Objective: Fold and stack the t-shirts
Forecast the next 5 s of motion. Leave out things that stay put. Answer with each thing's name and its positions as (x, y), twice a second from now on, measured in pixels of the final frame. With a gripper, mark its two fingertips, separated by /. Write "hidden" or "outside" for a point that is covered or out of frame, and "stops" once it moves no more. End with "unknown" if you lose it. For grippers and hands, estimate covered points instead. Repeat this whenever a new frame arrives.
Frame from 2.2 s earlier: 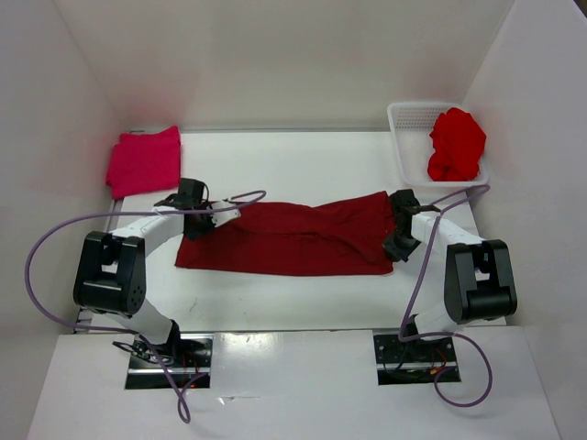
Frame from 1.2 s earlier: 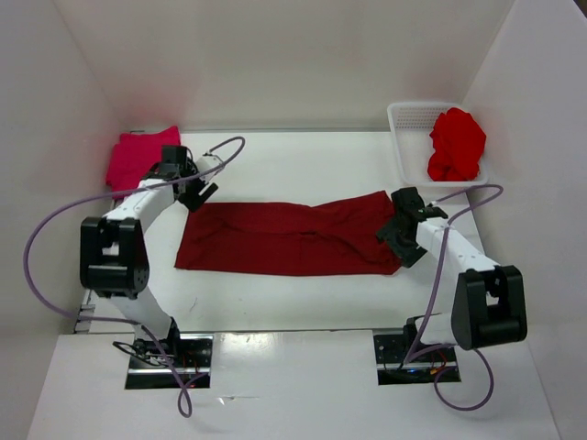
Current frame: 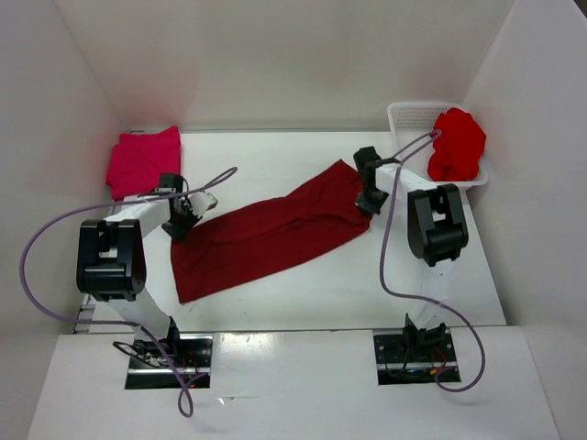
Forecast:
dark red t-shirt: (271, 235) (275, 227) (275, 226) (275, 226) (275, 226) (275, 226) (275, 226) (276, 225) (284, 225) stops
robot's left gripper: (179, 236)/(182, 239) (199, 268)/(202, 276) (226, 278)/(227, 288) (195, 244)/(208, 257) (195, 253)/(210, 265) (198, 257)/(209, 267) (198, 258)/(209, 267) (211, 265)/(213, 268) (242, 286)/(242, 289) (234, 262)/(238, 275) (204, 224)/(215, 236)
robot's right gripper: (367, 217)/(367, 217) (340, 159)/(340, 159) (330, 155)/(352, 160) (343, 119)/(370, 128) (352, 182)/(374, 190) (333, 142)/(348, 149) (342, 162)/(358, 170) (342, 164)/(342, 164) (306, 139)/(328, 147) (316, 98)/(343, 113) (268, 114)/(304, 124)

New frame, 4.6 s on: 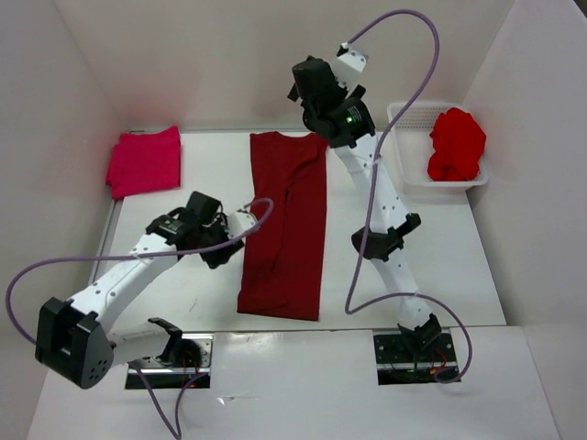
robot's left gripper: (221, 248)/(228, 261) (204, 220)/(216, 232) (200, 217)/(214, 227) (202, 219)/(216, 229) (194, 215)/(212, 233) (198, 223)/(215, 240) (204, 224)/(220, 243) (209, 224)/(218, 247) stops
robot's right gripper: (306, 89)/(336, 106) (268, 115)/(306, 125) (289, 166)/(328, 172) (321, 236)/(349, 245) (297, 310)/(320, 311) (297, 312)/(301, 312) (311, 311)/(329, 315) (288, 292)/(300, 293) (283, 302)/(296, 300) (286, 301)/(286, 301) (281, 310)/(282, 310)

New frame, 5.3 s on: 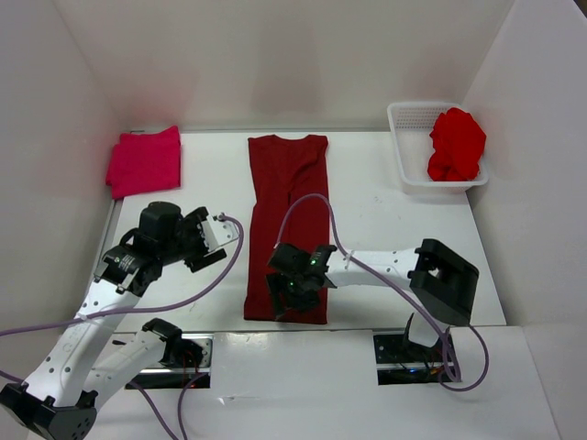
dark red t-shirt: (289, 229) (289, 229) (289, 229) (289, 229) (289, 229) (289, 229) (289, 228) (290, 225) (290, 204) (290, 198) (291, 193)
robot's left gripper: (206, 226)/(217, 251) (230, 229)/(243, 255) (255, 243)/(264, 264) (253, 273)/(238, 295) (255, 321)/(239, 325) (259, 312)/(245, 317) (255, 312)/(249, 314) (265, 307)/(265, 307) (269, 263)/(269, 263) (260, 223)/(260, 223) (264, 204)/(264, 204)
robot's right gripper: (276, 317)/(298, 311) (301, 290)/(326, 293) (317, 293)/(341, 301) (320, 293)/(344, 301) (324, 309)/(343, 315) (319, 315)/(334, 320) (316, 320)/(324, 322) (319, 310)/(319, 310) (322, 258)/(322, 258) (319, 219)/(319, 219) (321, 203)/(321, 203)

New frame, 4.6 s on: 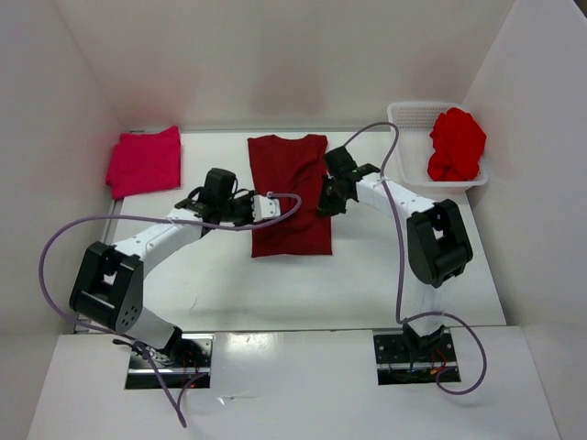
robot's left gripper: (262, 215)/(262, 215) (263, 201)/(263, 201) (264, 192)/(264, 192) (245, 170)/(255, 192) (217, 177)/(235, 195) (216, 181)/(234, 198) (219, 182)/(236, 201) (258, 223)/(256, 251) (260, 226)/(254, 249) (259, 234)/(252, 253) (259, 240)/(259, 243)
robot's right gripper: (319, 214)/(319, 214) (320, 205)/(320, 205) (320, 196)/(320, 197) (318, 190)/(327, 192) (290, 226)/(290, 226) (288, 213)/(288, 213) (281, 169)/(281, 169) (330, 199)/(348, 201) (324, 225)/(341, 230) (323, 229)/(339, 234) (322, 238)/(337, 244)

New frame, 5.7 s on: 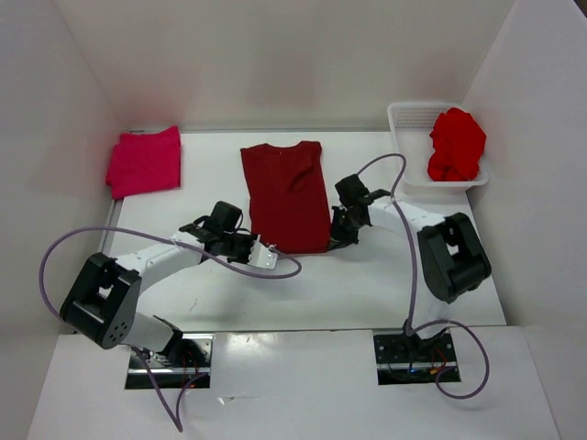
dark red t-shirt: (286, 198) (294, 227) (301, 242) (305, 239) (306, 233) stops
robot's left gripper: (257, 253)/(257, 253) (253, 274)/(253, 274) (261, 263)/(261, 263) (264, 225)/(264, 225) (270, 203)/(270, 203) (273, 189)/(273, 189) (267, 187)/(268, 188) (247, 183)/(264, 198) (254, 218)/(271, 225) (254, 227)/(271, 230) (282, 238)/(284, 238)
robot's right gripper: (328, 248)/(328, 248) (323, 277)/(323, 277) (340, 288)/(340, 288) (349, 245)/(349, 245) (345, 219)/(345, 219) (343, 204)/(343, 204) (339, 198)/(342, 200) (338, 190)/(352, 198) (342, 209)/(360, 218) (345, 203)/(362, 212) (348, 198)/(366, 207)

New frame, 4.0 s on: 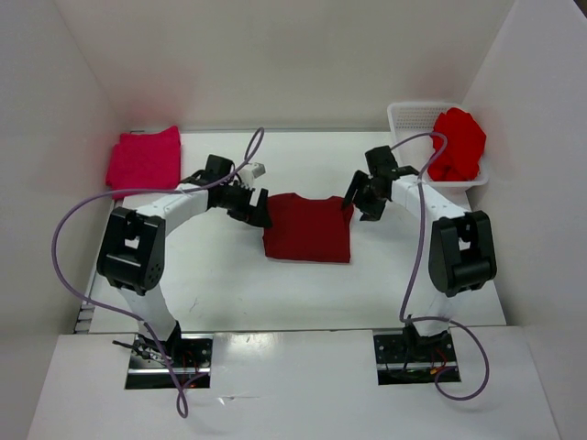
dark red t-shirt: (307, 228) (307, 229) (307, 231) (307, 232) (253, 201) (201, 165) (161, 147) (148, 154) (143, 158) stops
robot's left gripper: (254, 218)/(271, 225) (254, 227)/(271, 230) (282, 238)/(284, 238) (278, 234)/(279, 234) (218, 186)/(220, 187) (185, 144)/(187, 145) (124, 134)/(127, 135) (112, 145)/(115, 146) (94, 139)/(121, 149) (108, 125)/(137, 135) (158, 143)/(184, 152)
robot's right gripper: (342, 209)/(360, 218) (345, 203)/(362, 212) (348, 198)/(366, 207) (355, 191)/(373, 200) (357, 187)/(376, 197) (359, 185)/(378, 195) (362, 188)/(382, 198) (363, 189)/(382, 198) (363, 189)/(382, 198) (369, 151)/(389, 162) (375, 151)/(394, 163)

